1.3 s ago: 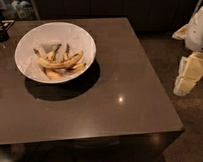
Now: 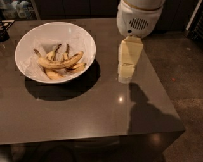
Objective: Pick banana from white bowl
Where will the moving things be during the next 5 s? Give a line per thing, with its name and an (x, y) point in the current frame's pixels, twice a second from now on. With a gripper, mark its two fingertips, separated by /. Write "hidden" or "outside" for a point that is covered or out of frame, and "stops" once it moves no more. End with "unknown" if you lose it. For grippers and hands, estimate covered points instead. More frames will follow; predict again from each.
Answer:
robot gripper: (124, 81)/(122, 31) (112, 76)/(110, 29) (100, 71)/(98, 27) (90, 68)/(87, 27) (82, 68)/(79, 31) (75, 70)/(72, 35) (70, 73)/(68, 39) (68, 75)/(66, 42) (67, 73)/(66, 48) (66, 70)/(66, 53) (66, 70)/(66, 56)

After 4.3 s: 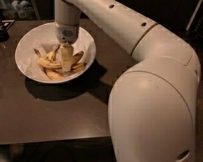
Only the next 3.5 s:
long spotted banana: (59, 63) (59, 63) (59, 62) (58, 62) (59, 60) (60, 57) (57, 59) (55, 60)
robot gripper: (67, 71)/(66, 53) (66, 70)/(66, 55) (65, 70)/(65, 58) (65, 68)/(65, 59) (65, 66)/(66, 58) (66, 65)/(67, 56) (65, 68)/(65, 58) (63, 71)/(64, 59)

